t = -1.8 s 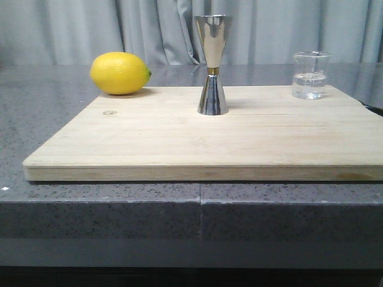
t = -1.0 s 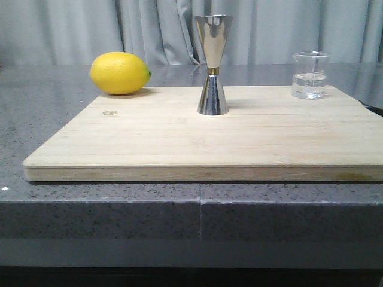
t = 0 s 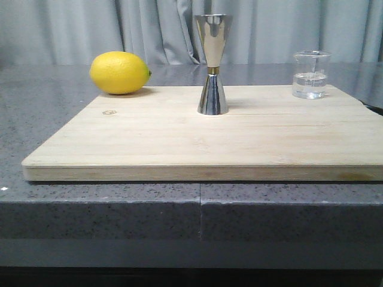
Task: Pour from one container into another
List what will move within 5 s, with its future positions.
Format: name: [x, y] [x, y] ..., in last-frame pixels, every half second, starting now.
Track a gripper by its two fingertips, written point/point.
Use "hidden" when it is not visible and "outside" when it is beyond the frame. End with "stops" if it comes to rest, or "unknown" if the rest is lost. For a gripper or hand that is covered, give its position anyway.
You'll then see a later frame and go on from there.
steel double-cone jigger: [213, 65] [213, 65] [213, 65] [213, 65] [213, 65] [213, 65] [213, 65] [214, 64] [215, 64] [215, 63] [224, 55]
robot's left gripper: outside outside outside outside [179, 15]/[211, 16] [201, 58]/[231, 60] [219, 60]/[249, 61] [208, 61]/[236, 61] [214, 63]/[240, 65] [222, 65]/[238, 66] [228, 62]/[238, 62]

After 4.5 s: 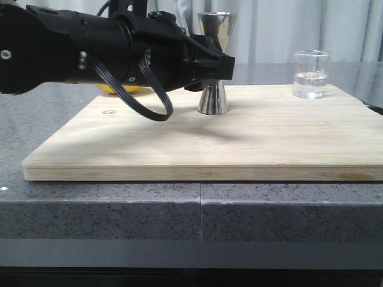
steel double-cone jigger: [215, 63] [224, 55] [232, 47] [241, 39] [242, 39] [243, 40] [244, 40] [245, 41] [246, 41] [246, 41] [250, 41]
small glass beaker: [311, 75] [311, 75] [311, 75] [311, 75] [311, 75] [311, 75] [311, 75] [311, 75] [311, 75] [312, 75] [316, 52]
robot's left gripper: [222, 65]/[238, 66] [228, 62]/[238, 62] [235, 47]/[245, 47] [247, 40]/[257, 39] [248, 41]/[258, 40] [249, 42]/[259, 41] [251, 41]/[261, 41] [252, 42]/[262, 41] stops
robot's right gripper: outside outside [349, 63]/outside [330, 73]/[367, 69] [313, 72]/[348, 66] [307, 79]/[342, 72] [299, 68]/[333, 62] [291, 78]/[323, 73] [289, 80]/[321, 75] [293, 77]/[318, 74] [294, 73]/[318, 70]

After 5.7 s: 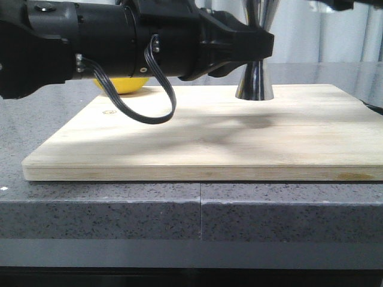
steel double-cone jigger: [259, 41] [269, 41] [279, 42] [282, 43] stops
robot's left gripper: [267, 43]/[277, 42] [281, 44]/[291, 44] [289, 45]/[299, 45] [293, 46]/[303, 46] stops

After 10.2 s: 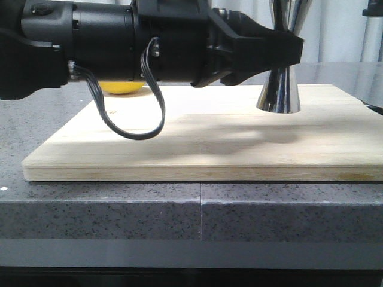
small glass beaker: hidden hidden hidden hidden hidden hidden hidden [330, 30] [320, 65] [316, 73] [315, 73]
robot's right gripper: outside outside outside outside outside outside outside [311, 41]/[337, 33] [300, 71]/[326, 65] [295, 79]/[320, 73] [295, 78]/[320, 73]

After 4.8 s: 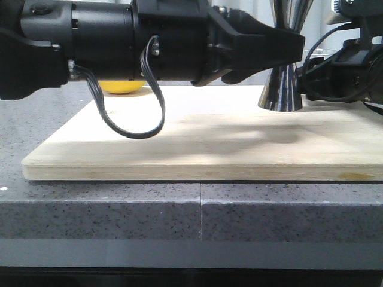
steel double-cone jigger: [285, 42] [285, 42] [285, 42] [281, 41] [268, 40] [247, 36] [216, 39] [194, 45] [182, 48] [178, 50] [180, 61]
robot's left gripper: [296, 44]/[306, 44] [296, 44]/[306, 44] [296, 44]/[306, 44] [296, 44]/[306, 43] [289, 44]/[299, 43] [254, 39]/[262, 39] [216, 43]/[221, 43] [189, 45]/[193, 45] [185, 54]/[190, 54] [183, 52]/[188, 52] [187, 67]/[191, 67]
robot's right gripper: [295, 77]/[320, 72] [291, 80]/[320, 73] [290, 74]/[323, 67] [295, 44]/[331, 37] outside outside stops

